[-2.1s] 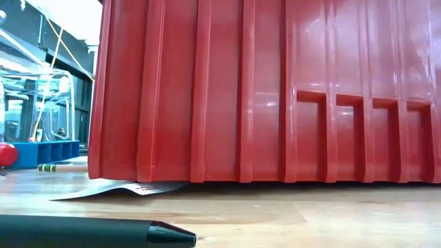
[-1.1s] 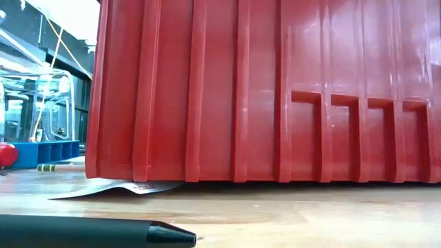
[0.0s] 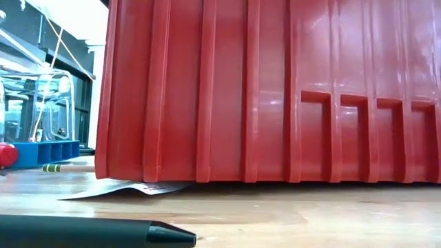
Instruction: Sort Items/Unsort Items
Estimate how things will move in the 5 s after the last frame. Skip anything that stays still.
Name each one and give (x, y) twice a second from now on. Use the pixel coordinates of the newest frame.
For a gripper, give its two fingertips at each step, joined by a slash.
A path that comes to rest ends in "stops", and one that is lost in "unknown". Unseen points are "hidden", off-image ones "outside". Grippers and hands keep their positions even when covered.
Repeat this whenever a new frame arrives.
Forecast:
red plastic bin: (271, 91) (274, 91) (275, 91) (275, 91) (275, 91) stops
white paper label: (129, 188) (134, 188) (134, 188) (134, 188) (135, 188) (136, 188) (138, 188) (143, 189) (145, 189) (139, 192) (140, 191)
wooden pencil: (105, 169) (109, 169) (109, 169) (110, 169) (110, 169) (110, 169) (110, 169) (113, 169) stops

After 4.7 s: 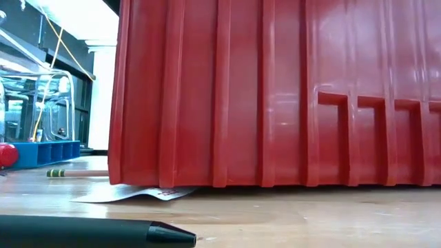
red plastic bin: (277, 93) (279, 92) (291, 93) (303, 95) (279, 99) (252, 94) (252, 94) (249, 94) (245, 93) (242, 94) (234, 95)
white paper label: (136, 193) (143, 190) (220, 198) (298, 207) (138, 206) (94, 192) (94, 192) (85, 189) (73, 185) (70, 187) (62, 193)
wooden pencil: (114, 173) (114, 169) (153, 173) (193, 176) (126, 173) (110, 168) (110, 168) (110, 168) hidden hidden hidden

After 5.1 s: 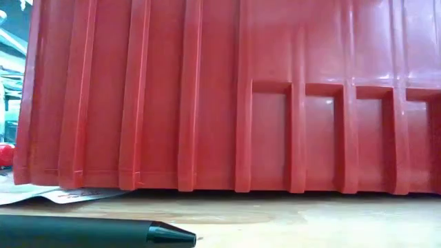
red plastic bin: (232, 96) (229, 95) (232, 94) (222, 96) stops
white paper label: (61, 194) (59, 193) (61, 192) (50, 196) (50, 196) (45, 197) (41, 198) (36, 195) (33, 192) stops

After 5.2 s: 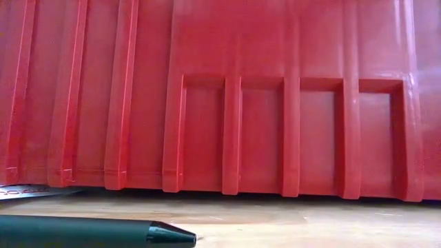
red plastic bin: (222, 97) (222, 97) (278, 93) (282, 92) (285, 90) (286, 89) (282, 89) (277, 89) (277, 89) (277, 89) (287, 90)
white paper label: (33, 192) (33, 192) (141, 191) (147, 188) (152, 185) (154, 183) (142, 181) (131, 179) (131, 179) (131, 179) (156, 182)
wooden pencil: hidden hidden (127, 169) (132, 168) (136, 167) (139, 167) (136, 166) (132, 165) (132, 165) (132, 165) (145, 166)
black robot gripper: outside outside outside outside outside outside outside outside (104, 14)/(109, 12) (100, 65)/(113, 69) (110, 101)/(124, 104)

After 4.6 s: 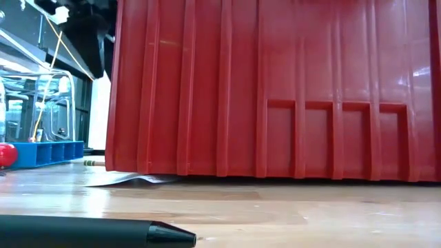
red plastic bin: (277, 89) (289, 90) (302, 91) (314, 92) (314, 92) (311, 93) stops
white paper label: (131, 179) (162, 183) (193, 186) (224, 189) (220, 189) (211, 192) (206, 192) (204, 191) (202, 190) (199, 189) (198, 189)
wooden pencil: (132, 165) (148, 166) (164, 168) (181, 170) (164, 169) (112, 116) hidden hidden hidden hidden hidden
black robot gripper: (99, 78)/(114, 83) (113, 107)/(126, 109) (127, 137)/(139, 136) (141, 166)/(152, 163) (122, 170)/(127, 166) (64, 101)/(72, 96) outside outside outside outside outside

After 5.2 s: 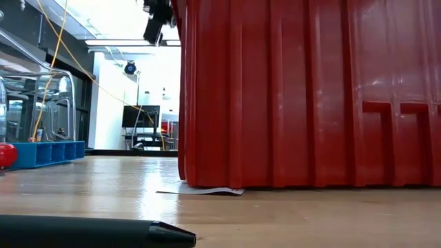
black pen: (95, 232) (95, 232) (95, 232) (95, 232) (84, 194) (41, 43) hidden hidden hidden hidden hidden
black robot gripper: outside outside outside outside (3, 203)/(9, 191) (17, 63)/(43, 61) outside (210, 69)/(217, 65) (206, 75)/(217, 70) outside outside

